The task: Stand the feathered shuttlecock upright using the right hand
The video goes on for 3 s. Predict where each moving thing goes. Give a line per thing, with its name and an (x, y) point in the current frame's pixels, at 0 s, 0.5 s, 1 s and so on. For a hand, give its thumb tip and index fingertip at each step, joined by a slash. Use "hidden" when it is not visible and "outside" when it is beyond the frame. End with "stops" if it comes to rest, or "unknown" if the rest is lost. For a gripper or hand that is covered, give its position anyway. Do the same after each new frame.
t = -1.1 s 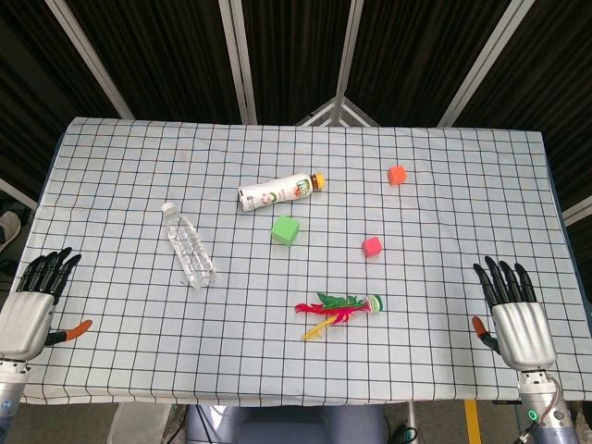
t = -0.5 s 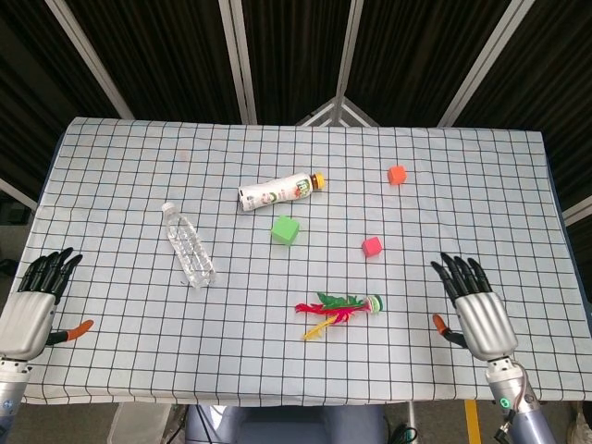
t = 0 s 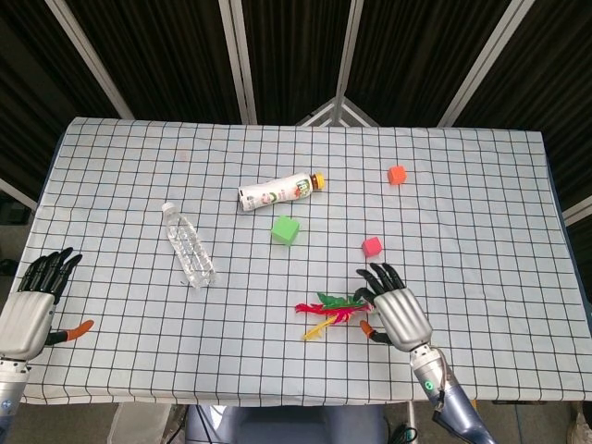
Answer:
colorful feathered shuttlecock: (340, 310) (340, 310) (340, 310) (340, 310) (340, 312) (344, 310) (364, 294)
right robot hand: (363, 322)/(355, 298) (338, 335)/(331, 314) (336, 329)/(333, 310) (337, 324)/(335, 311) (337, 320)/(336, 312) (343, 312)/(341, 305) (371, 295)/(371, 287)

